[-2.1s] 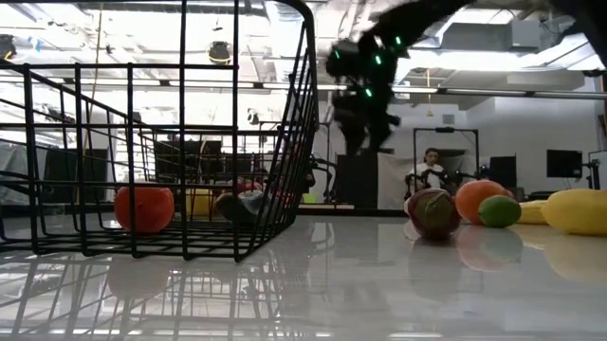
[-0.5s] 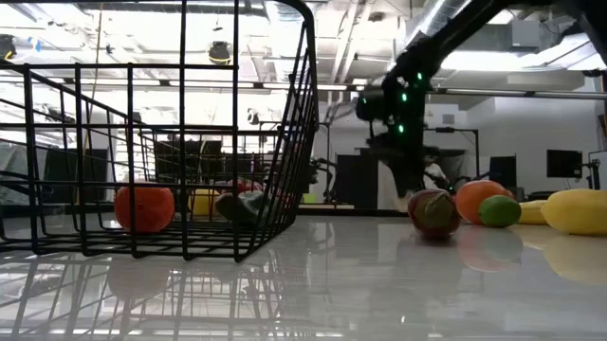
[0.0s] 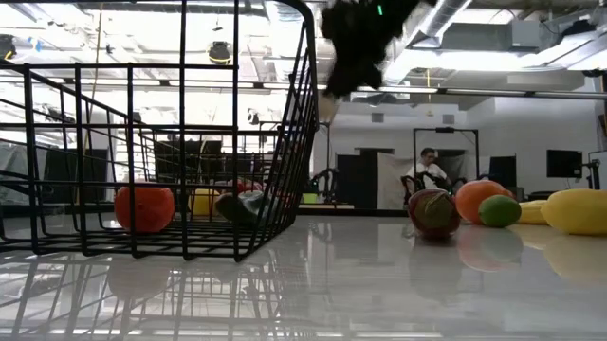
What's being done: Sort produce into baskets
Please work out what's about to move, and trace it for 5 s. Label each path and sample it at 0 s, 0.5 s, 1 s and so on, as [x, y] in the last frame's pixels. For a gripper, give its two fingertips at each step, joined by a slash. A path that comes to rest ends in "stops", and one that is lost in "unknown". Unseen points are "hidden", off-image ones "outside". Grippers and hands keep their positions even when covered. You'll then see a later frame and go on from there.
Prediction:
beige onion: [322, 107] [280, 54] [196, 185] [194, 201] [194, 201] [194, 202] [194, 202] [194, 206] [190, 204] stops
purple eggplant: [434, 213] [434, 213] [434, 213] [434, 213] [433, 214] [406, 184] [286, 59] [191, 148] [155, 208] [150, 216] [150, 216]
orange-red pepper: [144, 207] [144, 207] [141, 207] [141, 207] [141, 207] [141, 207] [141, 207] [106, 207] [80, 207] stops
dark green cucumber: [243, 207] [243, 207] [240, 208] [239, 209] [239, 209] [239, 209] [239, 209] [236, 177] [233, 200] [232, 207] [232, 207]
robot's right gripper: [322, 92]/[326, 100] [290, 37]/[292, 56] [390, 98]/[377, 113] [430, 125]/[394, 132] [468, 208]/[398, 196] [452, 206]/[417, 200] [286, 41]/[280, 37] [224, 18]/[229, 32] [360, 116]/[357, 114] [482, 177]/[470, 162] [510, 189]/[497, 176]

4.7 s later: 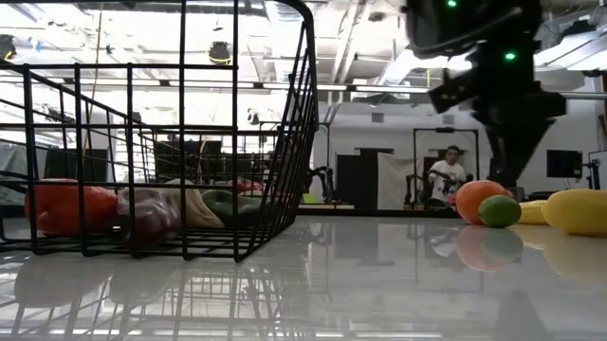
green lime: [499, 211] [499, 211] [470, 190] [441, 170] [301, 69] [258, 107] [258, 134] [257, 160] [257, 176] stops
orange: [482, 203] [482, 203] [482, 203] [482, 203] [482, 203] [482, 203] [482, 203] [482, 203] [485, 203] [442, 170] [336, 108]
robot's right gripper: [513, 179]/[500, 164] [505, 202]/[490, 188] [506, 225]/[491, 210] [435, 177]/[432, 170] [284, 51]/[297, 56] [245, 98]/[257, 107] [316, 112]/[327, 113] [436, 160]/[445, 156] [472, 193]/[485, 188] [463, 193]/[474, 189] [321, 48]/[334, 70]

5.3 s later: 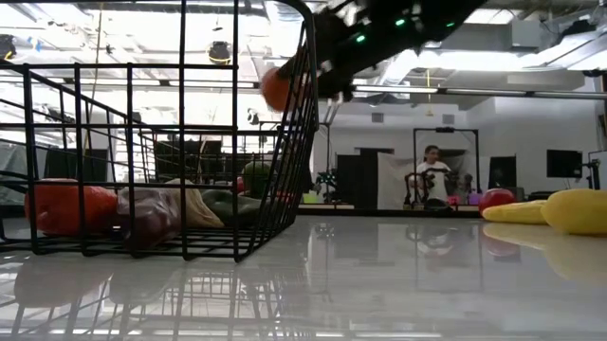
orange: [284, 89] [229, 157] [214, 173] [200, 189] stops
red apple: [497, 204] [497, 204] [497, 204] [497, 204] [498, 203] [481, 195] [323, 96] [262, 133] [259, 175] [258, 191] [258, 191]
robot's left gripper: outside outside outside outside [181, 0]/outside [181, 2]/outside outside outside outside stops
robot's right gripper: [278, 74]/[293, 94] [289, 104]/[304, 115] [443, 164]/[456, 156] [476, 185]/[496, 171] [483, 210]/[506, 199] [465, 199]/[486, 194] [310, 83]/[323, 104] [257, 96]/[276, 111] [391, 150]/[400, 145] [511, 198]/[508, 184] [514, 206]/[507, 194]

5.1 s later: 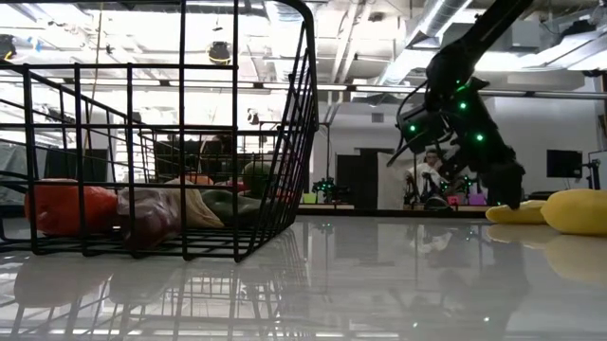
beige onion: [189, 204] [189, 204] [189, 204] [189, 204] [189, 204] [189, 204] [189, 204] [185, 205] [177, 207] stops
yellow corn cob: [526, 212] [530, 211] [513, 211] [503, 211] [513, 210] [479, 174] [368, 88] [257, 82] [198, 186] [206, 199] [206, 199]
robot's right gripper: [518, 207]/[511, 196] [519, 209]/[518, 207] [474, 180]/[474, 179] [468, 198]/[464, 190] [484, 219]/[480, 213] [479, 206]/[477, 204] [347, 108]/[348, 109] outside [375, 80]/[375, 98] [531, 160]/[517, 153] [581, 206]/[573, 197]

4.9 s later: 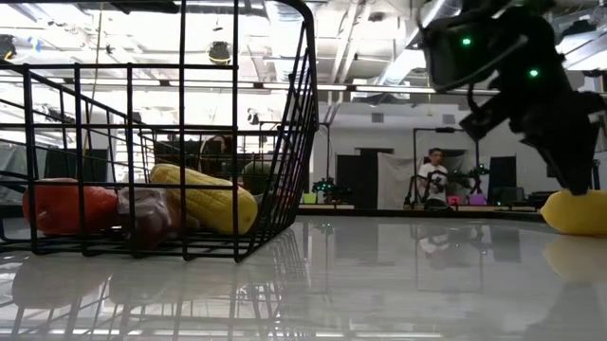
yellow lemon: [579, 211] [591, 210] [481, 148] [321, 86] hidden hidden hidden hidden hidden hidden hidden
yellow-orange mango: hidden hidden [596, 210] [596, 210] [596, 210] [596, 210] [593, 210] [588, 209] [567, 210] [489, 175] [355, 118]
robot's right gripper: [579, 195]/[569, 186] outside/[597, 220] [483, 169]/[484, 170] [281, 50]/[292, 61] [259, 113]/[272, 122] [406, 149]/[407, 146] [580, 182]/[573, 172] [591, 208]/[597, 193] [585, 232]/[589, 215] [527, 200]/[530, 189] [288, 90]/[305, 107]

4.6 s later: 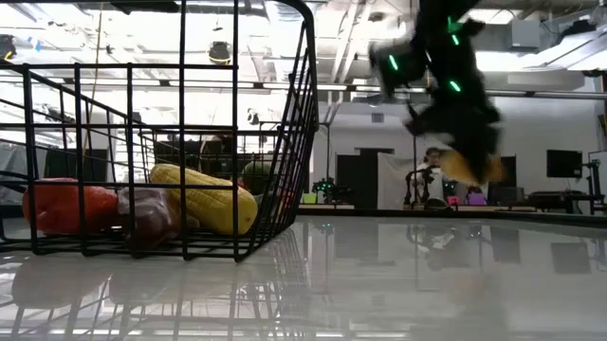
green lime: [257, 176] [257, 176] [247, 179] [227, 185] stops
yellow-orange mango: [470, 166] [326, 106] [244, 134] [211, 172] [197, 176] stops
dark red chili pepper: hidden hidden hidden hidden hidden hidden hidden hidden [441, 214] [428, 217] [429, 215]
robot's right gripper: [485, 186]/[492, 179] [268, 81]/[284, 98] [246, 99]/[264, 115] [446, 138]/[451, 137] outside outside outside outside [500, 181]/[492, 177] [407, 170]/[429, 173] [399, 219]/[417, 216]

